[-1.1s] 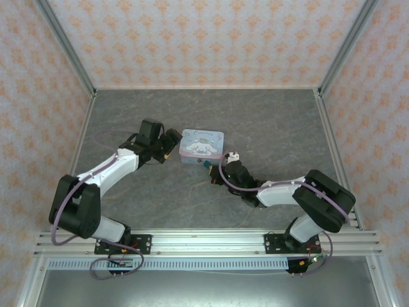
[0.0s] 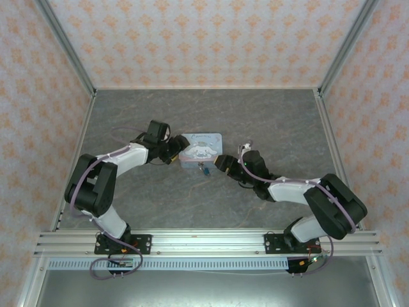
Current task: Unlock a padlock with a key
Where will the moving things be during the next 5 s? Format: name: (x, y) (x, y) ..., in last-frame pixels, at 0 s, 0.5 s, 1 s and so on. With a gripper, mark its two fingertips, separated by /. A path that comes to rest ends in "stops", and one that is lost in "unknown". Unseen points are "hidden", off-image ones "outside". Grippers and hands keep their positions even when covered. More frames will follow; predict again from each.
blue cartoon tin box: (201, 150) (195, 153) stops
robot's left gripper: (179, 155)/(190, 146) (173, 164)/(184, 156) (172, 167)/(182, 158) stops
robot's right gripper: (214, 162)/(222, 164) (206, 152)/(214, 152) (208, 162)/(217, 160) (202, 165)/(206, 164) (200, 165)/(204, 164) (201, 169)/(205, 168) (201, 169)/(202, 169) (203, 168)/(203, 168) (204, 168)/(206, 168) (200, 167)/(203, 167) (199, 168)/(201, 167)

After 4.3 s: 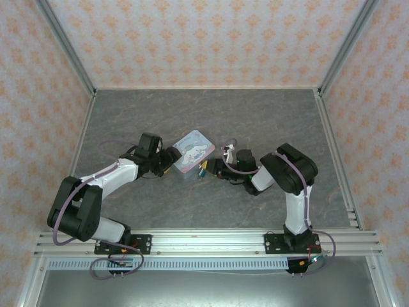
small teal padlock with key: (202, 172) (202, 173) (202, 173) (203, 173) (208, 173) (218, 172) (228, 170) (230, 186) (229, 194) stops
robot's left gripper: (171, 166)/(181, 157) (171, 166)/(181, 157) (171, 166)/(181, 157) (171, 167)/(181, 157) (171, 166)/(181, 157) (167, 167)/(179, 157) (156, 157)/(172, 147) (148, 157)/(165, 146) (132, 148)/(152, 139) (115, 150)/(139, 143) (121, 142)/(145, 138)
robot's right gripper: (202, 167)/(205, 167) (200, 167)/(202, 167) (200, 168)/(201, 168) (202, 169)/(202, 169) (205, 163)/(205, 163) (218, 157)/(218, 157) (229, 165)/(229, 165) (227, 185)/(232, 184) (243, 158)/(258, 155) (273, 152)/(297, 153) (273, 148)/(295, 149)

